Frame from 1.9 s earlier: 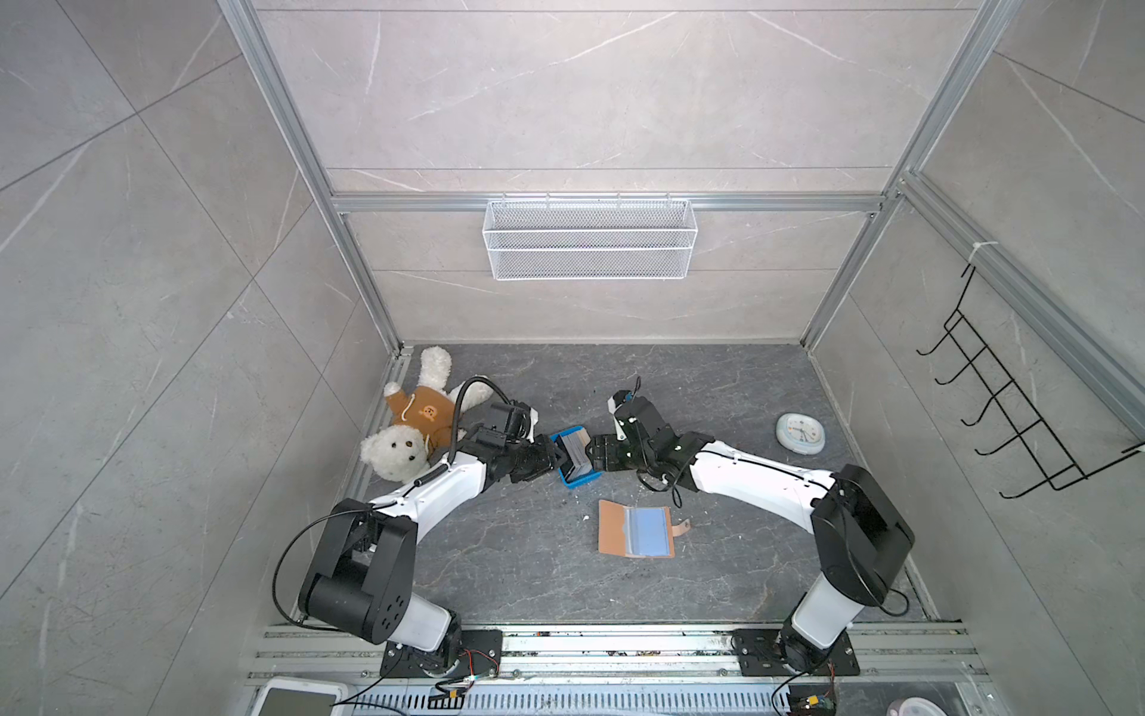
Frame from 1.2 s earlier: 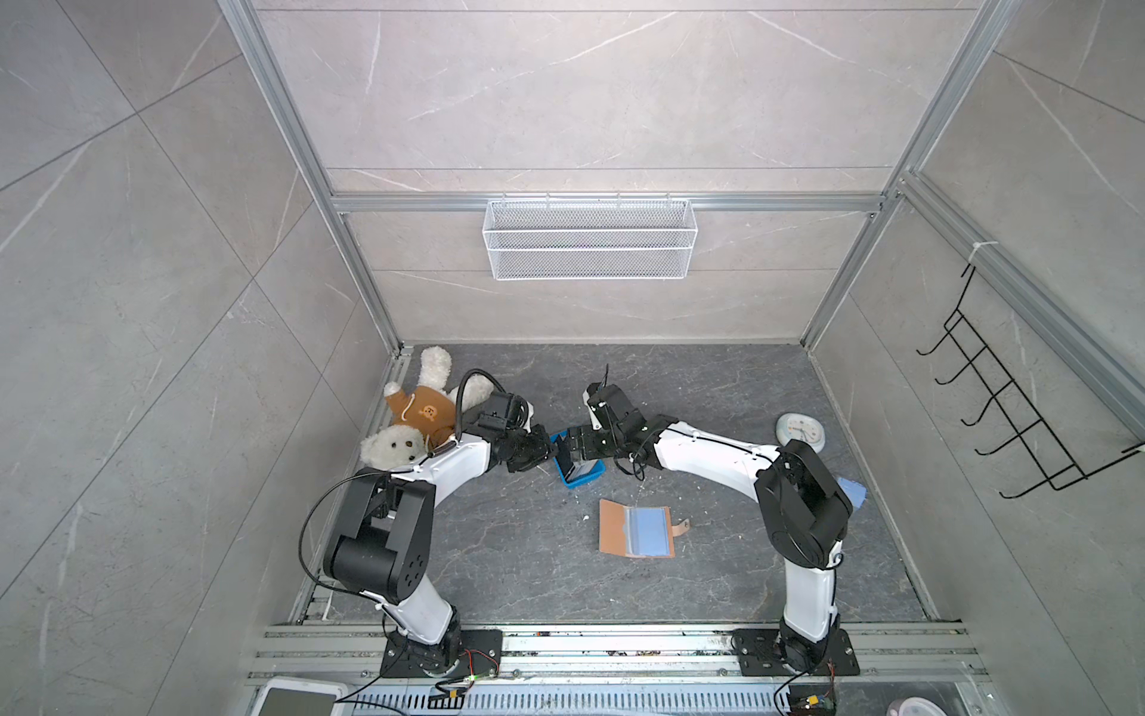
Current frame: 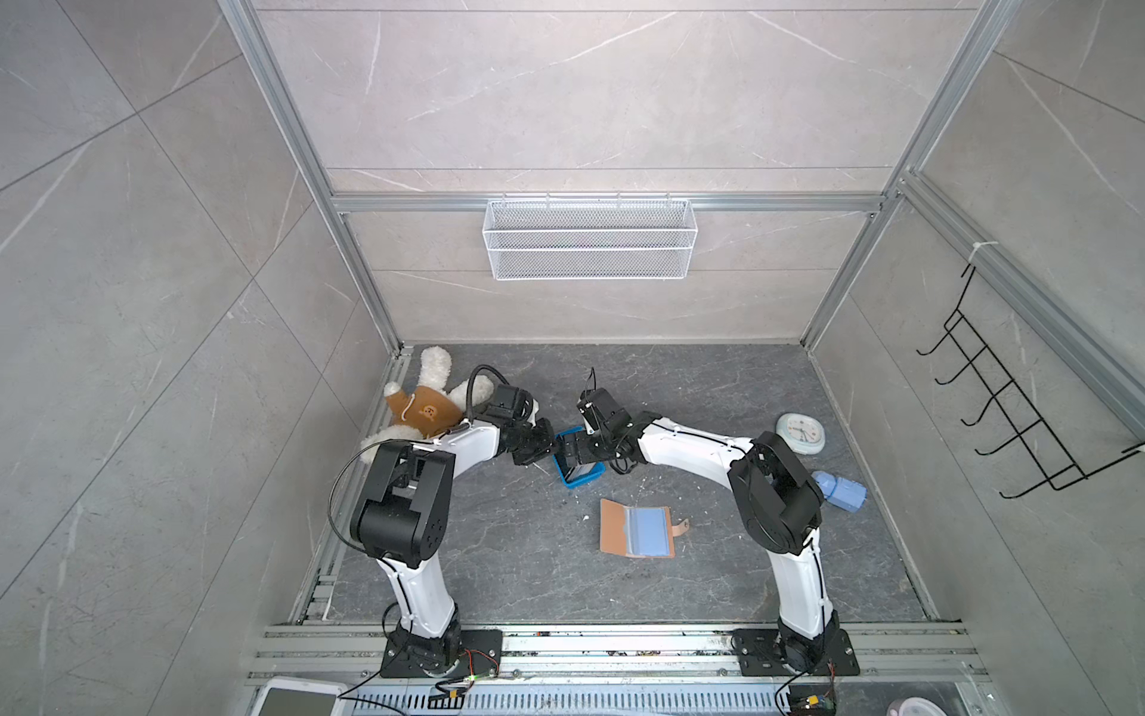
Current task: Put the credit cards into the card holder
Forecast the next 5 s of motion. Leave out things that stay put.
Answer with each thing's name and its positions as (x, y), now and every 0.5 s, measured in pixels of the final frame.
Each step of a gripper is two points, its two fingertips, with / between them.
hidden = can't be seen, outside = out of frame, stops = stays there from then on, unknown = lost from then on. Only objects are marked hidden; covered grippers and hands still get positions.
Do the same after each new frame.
right gripper: (562, 444)/(569, 464) (564, 446)/(571, 465) (565, 446)/(571, 465) (567, 446)/(572, 465) (565, 447)/(571, 466) (566, 447)/(573, 467) (570, 446)/(576, 466) (576, 444)/(582, 464) (583, 448)/(587, 466) stops

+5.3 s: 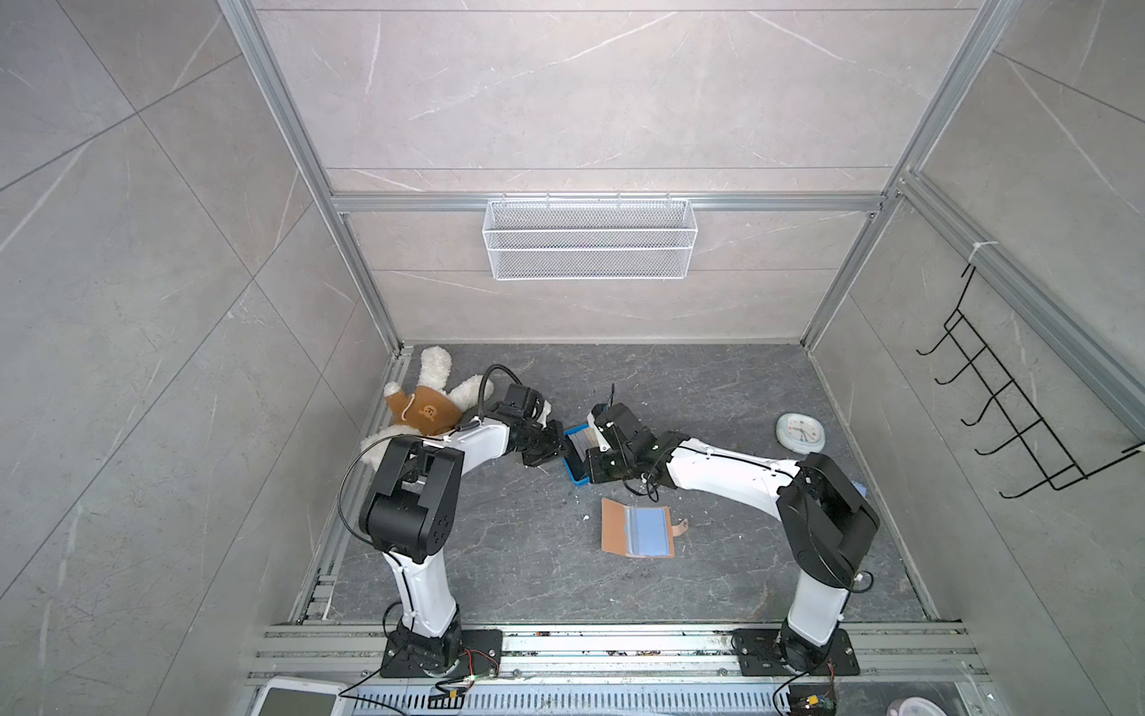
black credit card: (574, 460) (574, 460) (574, 460) (578, 453) (609, 434) (641, 417) (657, 419) stops
left gripper: (567, 437)/(564, 446) (567, 437)/(564, 446) (569, 435)/(565, 444) (562, 445)/(560, 454) (583, 439)/(578, 453) (614, 433)/(605, 448) (637, 429)/(633, 442) stops
right gripper: (585, 458)/(587, 474) (582, 462)/(585, 476) (580, 462)/(583, 476) (585, 460)/(587, 468) (621, 443)/(622, 450) (657, 430)/(659, 437) (673, 434)/(674, 441) (673, 439)/(673, 444) stops

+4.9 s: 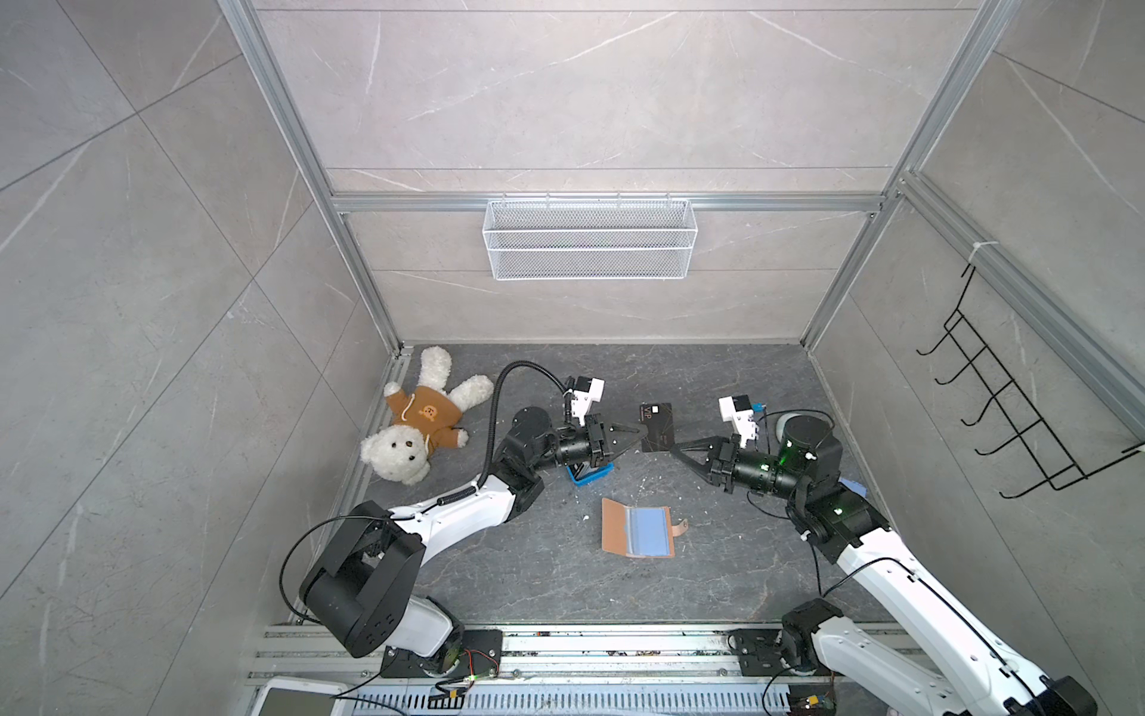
black credit card: (657, 426) (654, 437) (632, 471) (610, 507) (619, 510) (623, 517) (626, 526) stops
left gripper: (646, 428)/(639, 444) (643, 440)/(640, 448) (621, 471)/(620, 476) (601, 507)/(601, 512) (608, 510)/(608, 516) (614, 514)/(614, 519) (619, 523)/(617, 528) stops
right gripper: (671, 444)/(671, 449) (674, 451)/(674, 459) (676, 485)/(676, 493) (671, 519)/(673, 526) (669, 530)/(671, 537) stops

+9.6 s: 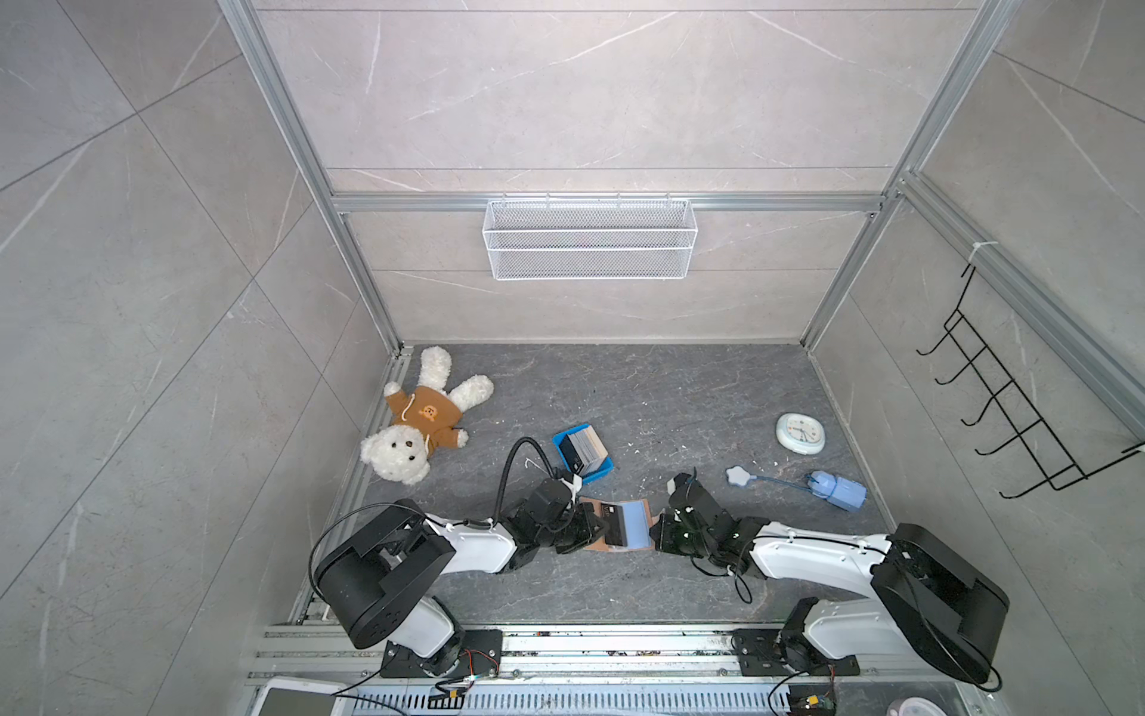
right gripper: (649, 528)/(651, 537) (648, 528)/(650, 537) (647, 528)/(649, 537) (647, 528)/(648, 537) (650, 528)/(652, 537) (653, 528)/(655, 537) (652, 527)/(654, 536) (647, 526)/(648, 534) (639, 525)/(640, 532) (632, 522)/(633, 529) (627, 520)/(629, 527)

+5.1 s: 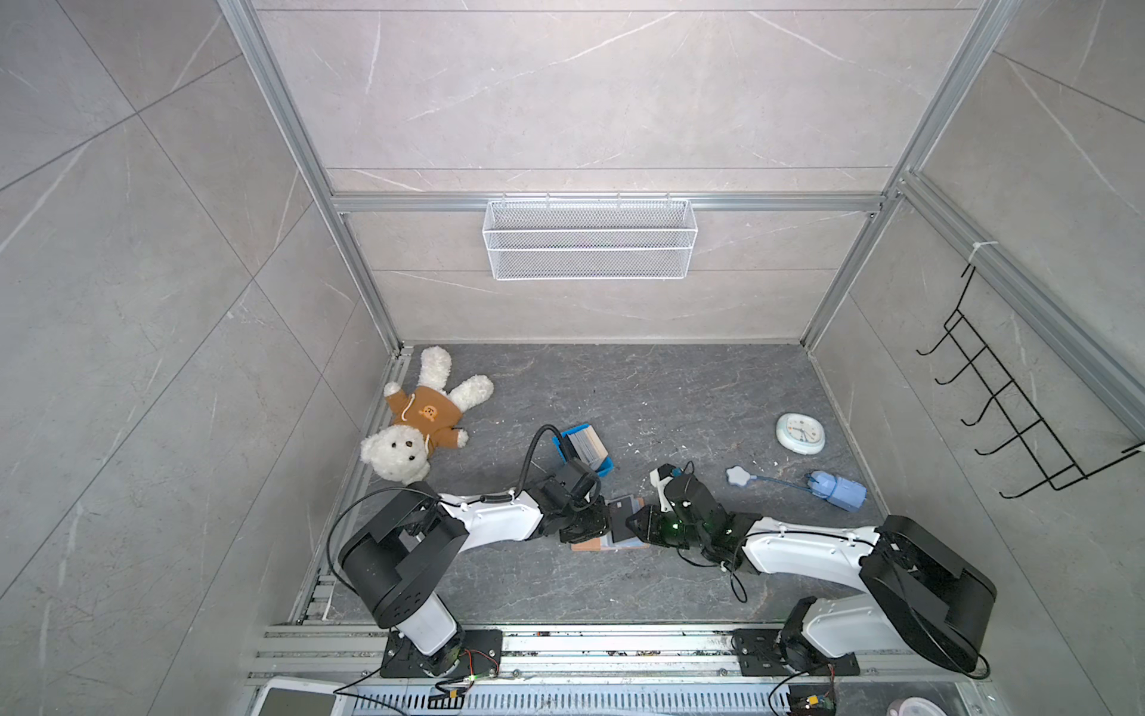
black credit card: (621, 519) (607, 519) (594, 523) stops
left gripper: (608, 521)/(605, 532) (589, 496)/(583, 508) (571, 496)/(565, 507) (564, 484)/(559, 494) (563, 455)/(559, 464) (551, 447)/(546, 458) (558, 434)/(553, 443) (564, 430)/(559, 439) (568, 428)/(562, 437) (566, 425)/(560, 434) (569, 434)/(564, 443)
right gripper: (626, 519)/(628, 526) (601, 510)/(603, 517) (588, 502)/(590, 509) (600, 485)/(604, 495) (601, 461)/(605, 473) (592, 437)/(598, 451) (585, 439)/(591, 455) stops

